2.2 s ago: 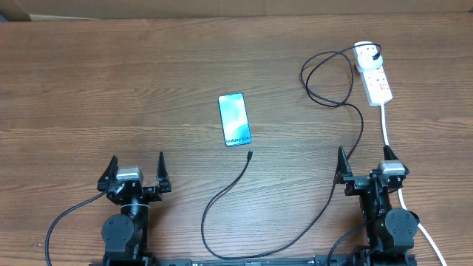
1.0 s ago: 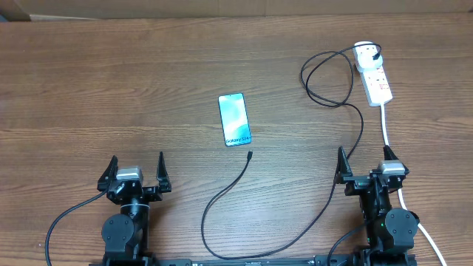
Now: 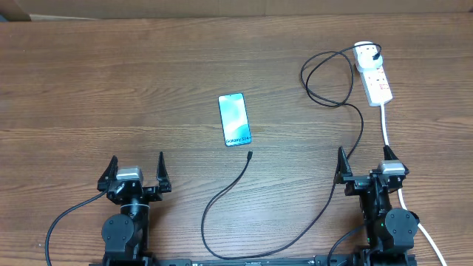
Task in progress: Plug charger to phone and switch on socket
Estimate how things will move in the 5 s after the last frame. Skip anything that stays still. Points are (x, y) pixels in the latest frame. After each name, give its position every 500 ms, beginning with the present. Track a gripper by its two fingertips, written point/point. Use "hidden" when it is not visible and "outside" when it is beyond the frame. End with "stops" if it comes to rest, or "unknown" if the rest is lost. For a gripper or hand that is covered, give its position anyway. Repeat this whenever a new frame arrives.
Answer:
robot's left gripper: (118, 157)/(159, 155) (118, 157)/(159, 155) (118, 157)/(159, 155) (118, 157)/(159, 155) (118, 157)/(159, 154) (149, 156)/(179, 157) (128, 143)/(165, 163) (114, 131)/(164, 142) (137, 131)/(182, 131) (166, 125)/(209, 122) (184, 138)/(227, 131)

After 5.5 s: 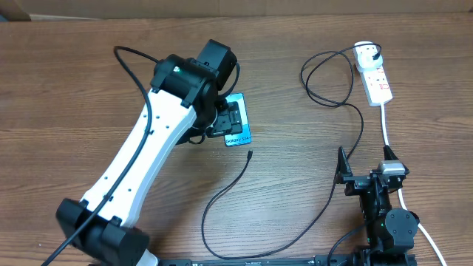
robot's left gripper: (191, 139)/(232, 131) (193, 149)/(233, 141) (201, 166)/(244, 163) (195, 165)/(241, 161) (196, 142)/(241, 135) (211, 108)/(254, 102) (207, 108)/(245, 102) (212, 116)/(246, 111) (216, 114)/(250, 110) stops

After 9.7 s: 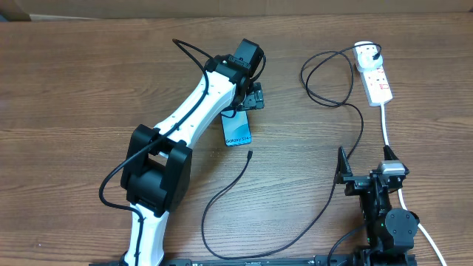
robot's left gripper: (220, 109)/(253, 103) (218, 109)/(251, 104) (216, 115)/(249, 110) (216, 120)/(248, 115) stops

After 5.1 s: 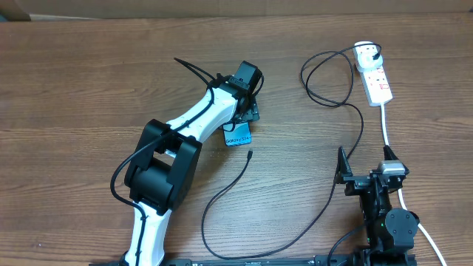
blue-screen smartphone: (234, 120) (234, 120) (234, 120) (234, 120) (234, 121) (236, 124) (236, 118) (235, 106) (234, 95) (234, 89) (234, 87)
robot's left gripper: (217, 120)/(247, 115) (219, 120)/(245, 115) (220, 121)/(243, 116) (220, 121)/(243, 116) (221, 122)/(243, 117) (222, 130)/(243, 125) (233, 122)/(250, 109) (234, 103)/(239, 78) (234, 99)/(236, 73) (233, 99)/(236, 74) (232, 96)/(236, 72)

